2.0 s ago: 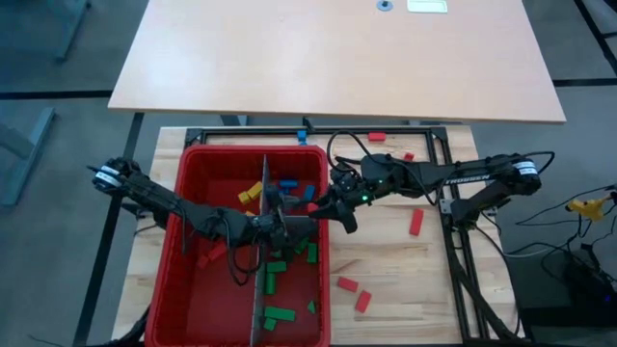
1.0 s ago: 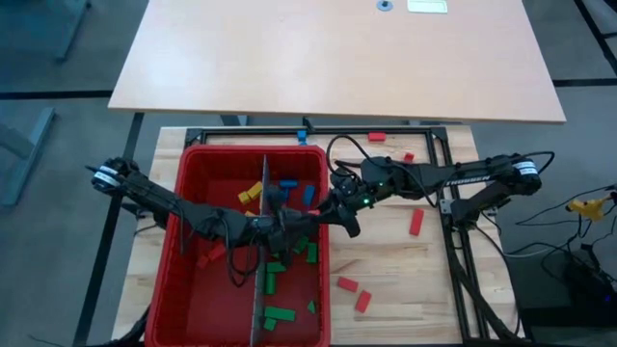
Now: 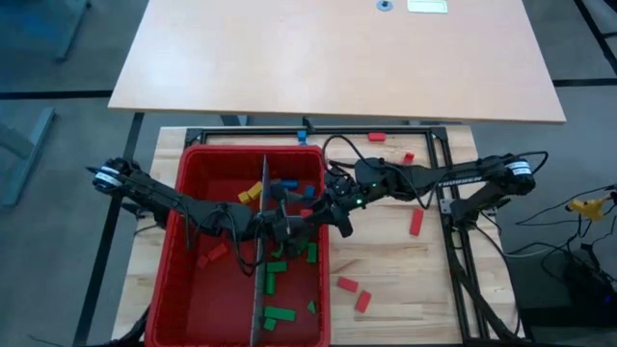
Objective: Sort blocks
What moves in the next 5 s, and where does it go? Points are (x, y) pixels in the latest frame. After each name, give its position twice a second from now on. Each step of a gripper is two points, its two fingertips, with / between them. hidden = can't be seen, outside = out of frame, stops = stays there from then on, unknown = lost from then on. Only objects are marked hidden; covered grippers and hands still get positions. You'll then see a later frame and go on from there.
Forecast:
red block: (307, 214) (306, 214) (306, 214) (307, 215) (276, 229) (245, 243) (231, 249) (223, 250) stops
left gripper: (304, 198)/(313, 227) (304, 198)/(313, 227) (305, 204)/(312, 224) (306, 211)/(310, 220) (275, 223)/(280, 235) (244, 234)/(250, 250) (237, 233)/(244, 259) (235, 227)/(245, 257) (236, 219)/(247, 251) (238, 211)/(250, 244) (240, 203)/(253, 238)
right gripper: (308, 207)/(305, 220) (308, 207)/(304, 220) (308, 207)/(304, 220) (308, 207)/(304, 221) (313, 208)/(314, 222) (318, 209)/(324, 224) (319, 210)/(325, 225) stops

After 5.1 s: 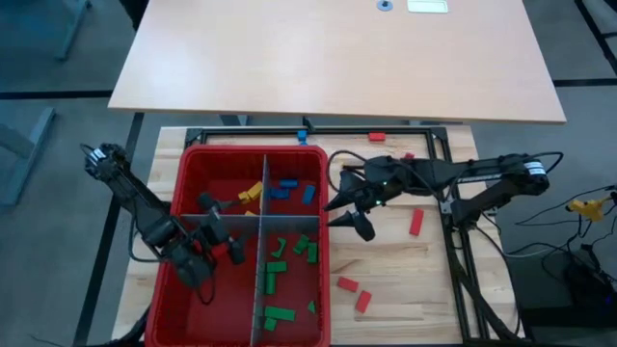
red block: (363, 302) (363, 302) (363, 302) (363, 302) (363, 302) (363, 302) (363, 302) (363, 302) (362, 301) (353, 294) (350, 283)
left gripper: (240, 201)/(254, 237) (244, 202)/(257, 237) (248, 203)/(261, 236) (250, 203)/(264, 234) stops
right gripper: (324, 209)/(328, 225) (342, 216)/(343, 233) (359, 223)/(359, 241) (366, 233)/(364, 251) (364, 247)/(362, 263) (363, 262)/(365, 279) (365, 280)/(370, 298) (365, 284)/(372, 301) (364, 287)/(372, 304) (358, 289)/(363, 307) (354, 273)/(359, 291)

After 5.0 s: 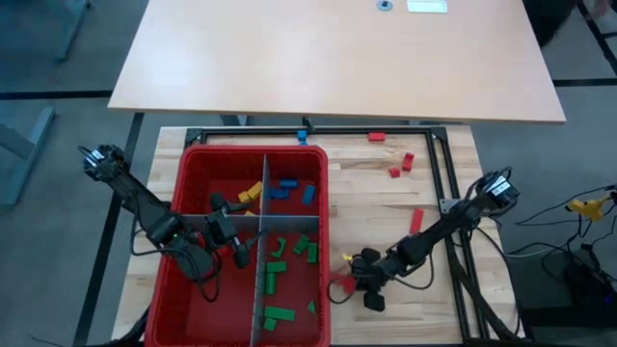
red block: (350, 283) (347, 277) (347, 278) (346, 278) (356, 270) (365, 262) (370, 258) (371, 258) hidden hidden hidden
right gripper: (354, 273)/(359, 291) (352, 268)/(357, 285) (350, 266)/(355, 283) (348, 267)/(353, 284) (356, 259)/(360, 278) (365, 252)/(367, 271) (370, 249)/(374, 267) stops

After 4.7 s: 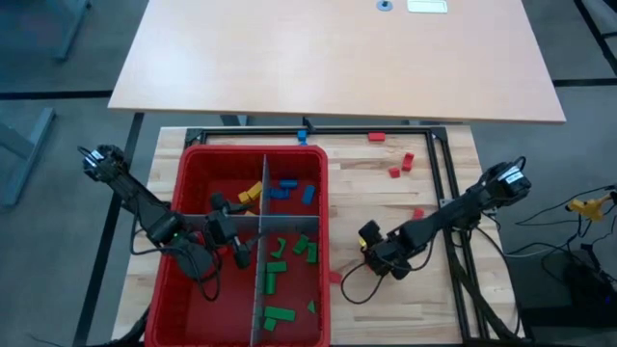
right gripper: (366, 251)/(380, 268) (365, 250)/(377, 268) (362, 247)/(371, 266) (362, 246)/(369, 265) (360, 243)/(368, 263) (359, 241)/(366, 260) (359, 239)/(365, 259) (358, 239)/(364, 258) (358, 239)/(363, 258) (360, 238)/(365, 256) (364, 236)/(367, 251)

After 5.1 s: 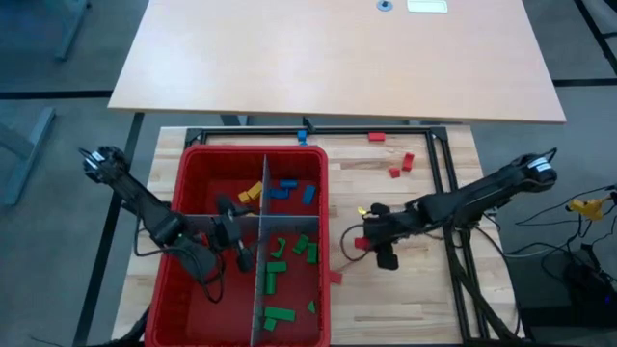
red block: (363, 243) (355, 232) (350, 229) (349, 230) (349, 231) (350, 231) (351, 231) (351, 232) (351, 232) (348, 233) (327, 238)
red divided bin: (242, 246) (242, 246) (248, 245) (257, 242) stops
left gripper: (255, 207)/(267, 237) (284, 224)/(300, 247) (329, 221)/(337, 239) (340, 216)/(345, 233) (341, 217)/(346, 235) (345, 225)/(351, 242) (349, 224)/(355, 244) (351, 223)/(357, 243) (352, 223)/(358, 243) (349, 224)/(353, 242) (324, 228)/(330, 246)
right gripper: (364, 235)/(367, 251) (356, 227)/(358, 242) (351, 225)/(352, 240) (350, 225)/(351, 240) (350, 225)/(351, 240) (350, 226)/(351, 240) (351, 226)/(352, 240) (351, 226)/(352, 240) (351, 226)/(352, 241) stops

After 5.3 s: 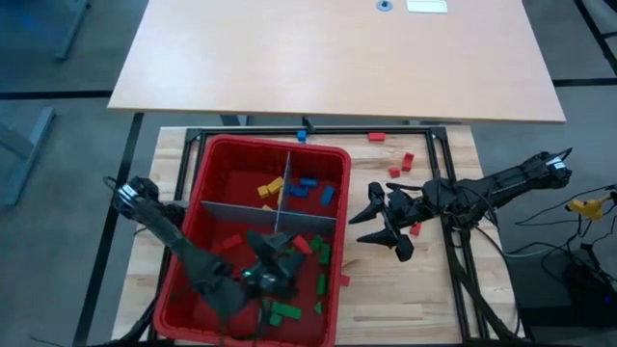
red block: (302, 245) (246, 233) (240, 248) (242, 255) (245, 262) stops
red block: (416, 222) (416, 222) (416, 222) (416, 222) (416, 222) hidden hidden hidden (414, 223) (407, 224) (399, 224)
left gripper: (297, 234)/(305, 254) (238, 221)/(251, 249) (235, 234)/(244, 260) (232, 216)/(244, 246) (229, 199)/(245, 232) (234, 198)/(250, 227) (234, 200)/(250, 230) stops
right gripper: (349, 223)/(356, 240) (351, 230)/(361, 249) (351, 230)/(361, 249) (374, 219)/(379, 239) (396, 207)/(398, 229) (406, 209)/(407, 232) (410, 210)/(410, 233) (414, 210)/(413, 234) (414, 210)/(412, 234) (407, 211)/(404, 235) (400, 212)/(397, 235)

